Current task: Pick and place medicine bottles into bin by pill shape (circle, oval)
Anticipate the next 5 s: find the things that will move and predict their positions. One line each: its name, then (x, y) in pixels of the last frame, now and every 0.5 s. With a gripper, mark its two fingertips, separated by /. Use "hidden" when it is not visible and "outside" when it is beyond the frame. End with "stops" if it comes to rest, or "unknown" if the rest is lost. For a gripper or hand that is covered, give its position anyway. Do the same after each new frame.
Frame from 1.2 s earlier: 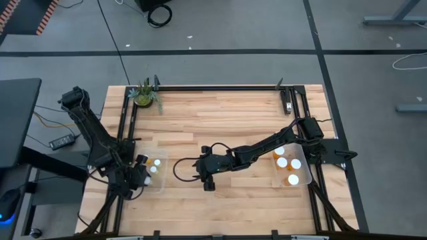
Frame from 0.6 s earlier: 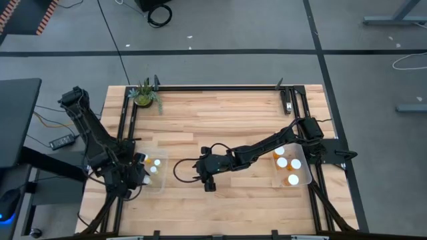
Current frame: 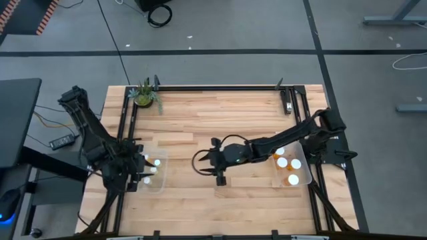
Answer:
robot's left gripper: (155, 168)/(154, 175) (163, 162)/(162, 167) (163, 153)/(163, 155) (166, 154)/(166, 155) (164, 148)/(164, 148) (161, 145)/(161, 145) (162, 139)/(162, 140) (166, 142)/(166, 143) stops
robot's right gripper: (200, 170)/(199, 161) (215, 160)/(214, 152) (229, 147)/(228, 139) (239, 133)/(239, 125) (249, 133)/(250, 126) (258, 131)/(259, 124) (262, 122)/(262, 119) (262, 122)/(262, 120) (263, 116)/(263, 115) stops

